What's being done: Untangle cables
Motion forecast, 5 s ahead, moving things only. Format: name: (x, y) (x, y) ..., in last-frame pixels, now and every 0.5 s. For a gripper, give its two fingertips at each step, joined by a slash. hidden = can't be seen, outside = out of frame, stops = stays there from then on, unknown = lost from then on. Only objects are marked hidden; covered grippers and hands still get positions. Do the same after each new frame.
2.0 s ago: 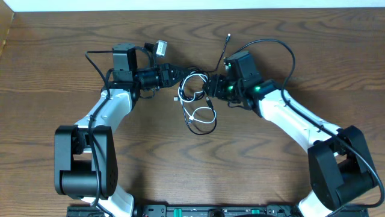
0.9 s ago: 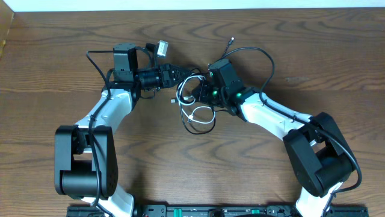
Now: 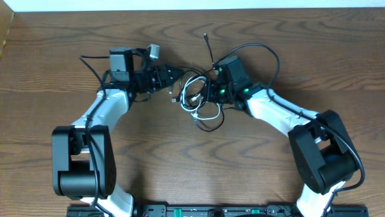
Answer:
black cable: (202, 90) (203, 84) (203, 83) (204, 81) (203, 81) (203, 81) (203, 81) (206, 79) (208, 80) stops
white cable: (197, 98) (200, 90) (200, 89) (201, 87) (200, 86) (201, 86) (201, 86) (204, 83) stops
robot's left gripper: (175, 75)/(182, 72) (173, 84)/(178, 80) (179, 82)/(182, 80) (180, 83)/(183, 81) (184, 84)/(186, 83) (185, 84)/(186, 83) (183, 87)/(186, 86) (189, 88)/(190, 88) stops
robot's right gripper: (203, 92)/(203, 92) (206, 83)/(206, 83) (206, 82)/(206, 82) (206, 80)/(206, 80) (204, 78)/(204, 78) (205, 78)/(205, 78) (205, 76)/(205, 76) (206, 75)/(206, 75) (203, 76)/(210, 79) (210, 67)/(214, 69) (205, 65)/(208, 67)

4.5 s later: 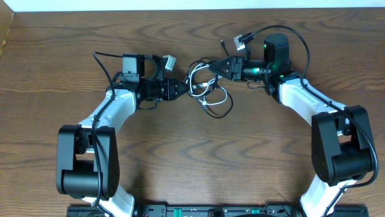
black cable: (210, 81) (210, 78) (212, 84) (214, 88) (214, 90) (215, 91) (215, 91) (216, 91) (218, 90) stops
white cable: (205, 84) (204, 83) (205, 88) (206, 91) (207, 94) stops
robot's left gripper: (189, 88)/(190, 88) (190, 88)/(190, 88) (190, 88)/(190, 88) (190, 88)/(191, 88) (194, 90)/(195, 90) (194, 90)/(195, 90) (194, 90)/(195, 90) (194, 90)/(195, 90) (199, 93)/(200, 93) stops
robot's right gripper: (210, 67)/(214, 69) (205, 65)/(208, 67) (212, 77)/(221, 83) (219, 73)/(222, 75) (198, 85)/(201, 86) (194, 88)/(198, 89) (199, 84)/(205, 85) (205, 90)/(214, 92) (213, 92)/(223, 94) (213, 85)/(225, 87) (209, 86)/(214, 87)

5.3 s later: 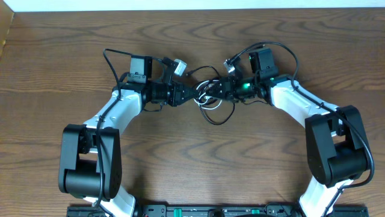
black cable: (218, 89) (218, 89) (218, 89) (218, 89) (218, 89) (220, 87) (221, 86) (220, 87) (220, 87) (221, 86) (219, 79)
white cable: (208, 95) (208, 95) (208, 95) (207, 95) (206, 95) (207, 94) (208, 91) (207, 92) (206, 92) (205, 90) (205, 86)
robot's right gripper: (207, 93)/(212, 95) (214, 78)/(219, 80) (200, 85)/(205, 86) (204, 88)/(210, 90) (199, 89)/(204, 90) (203, 89)/(203, 89) (210, 78)/(210, 78) (207, 85)/(210, 86) (197, 88)/(205, 88) (199, 85)/(200, 85) (204, 77)/(204, 77)

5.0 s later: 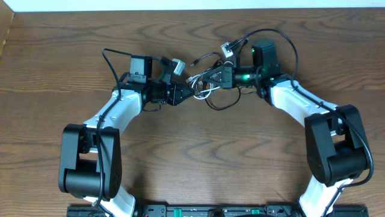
black cable: (219, 79) (218, 83) (217, 84) (218, 84) (216, 84) (212, 82) (202, 82) (192, 90) (198, 87) (204, 85) (211, 86)
white cable: (205, 86) (207, 89) (209, 89) (213, 89) (210, 90) (206, 90) (198, 88) (187, 88) (193, 86) (199, 84) (204, 85)
robot's left gripper: (194, 91)/(194, 92) (193, 90)/(197, 92) (197, 91)/(201, 93) (198, 90)/(203, 93) (198, 90)/(202, 93) (199, 91)/(200, 91) (183, 91)/(184, 91) (161, 93)/(162, 93) (167, 90)/(168, 90) (182, 89)/(182, 89) (191, 89)/(192, 89)
robot's right gripper: (204, 77)/(204, 77) (204, 80)/(204, 80) (204, 81)/(204, 81) (210, 80)/(210, 80) (203, 80)/(203, 80) (199, 84)/(199, 84) (199, 73)/(199, 73) (228, 59)/(228, 59) (229, 68)/(227, 69) (218, 89)/(221, 94) (216, 97)/(221, 101)

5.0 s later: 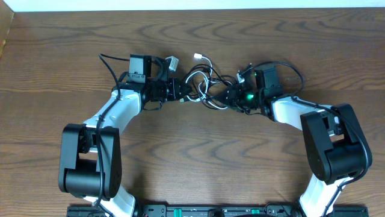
black cable: (211, 86) (216, 87) (220, 93) (216, 96) (216, 99) (220, 103) stops
white cable: (204, 85) (211, 86) (218, 92) (210, 97) (210, 99) (218, 101) stops
robot's left gripper: (191, 89)/(192, 89) (189, 89)/(190, 89) (186, 88)/(187, 88) (170, 91)/(171, 91) (178, 88)/(179, 88) (194, 90)/(194, 90) stops
robot's right gripper: (216, 97)/(221, 101) (239, 98)/(239, 98) (264, 104)/(264, 104) (287, 104)/(287, 104) (281, 85)/(294, 89) (239, 89)/(254, 89) (243, 95)/(249, 94) (249, 85)/(249, 85) (231, 82)/(241, 82) (218, 94)/(222, 93) (219, 97)/(224, 97)

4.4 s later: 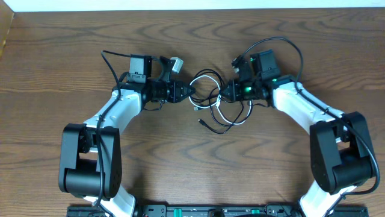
black cable: (221, 102) (221, 102) (221, 102) (219, 105) (216, 109) (216, 110) (220, 111) (223, 109) stops
white cable: (220, 99) (220, 99) (220, 99) (218, 103) (215, 108) (215, 109) (221, 113) (224, 111) stops
robot's left gripper: (194, 90)/(195, 90) (195, 90)/(195, 90) (195, 90)/(195, 90) (195, 90)/(195, 90) (193, 90)/(193, 90) (193, 90)/(193, 90) (191, 90)/(193, 90) (191, 90)/(193, 91) (191, 90)/(193, 91) (191, 90)/(194, 91) (198, 97)/(207, 99)
robot's right gripper: (220, 92)/(224, 92) (218, 97)/(225, 97) (223, 97)/(226, 97) (220, 103)/(221, 103) (210, 108)/(212, 108) (210, 109)/(210, 109) (227, 109)/(227, 109) (227, 106)/(234, 106) (229, 108)/(233, 108) (221, 109)/(225, 109) (221, 112)/(230, 112)

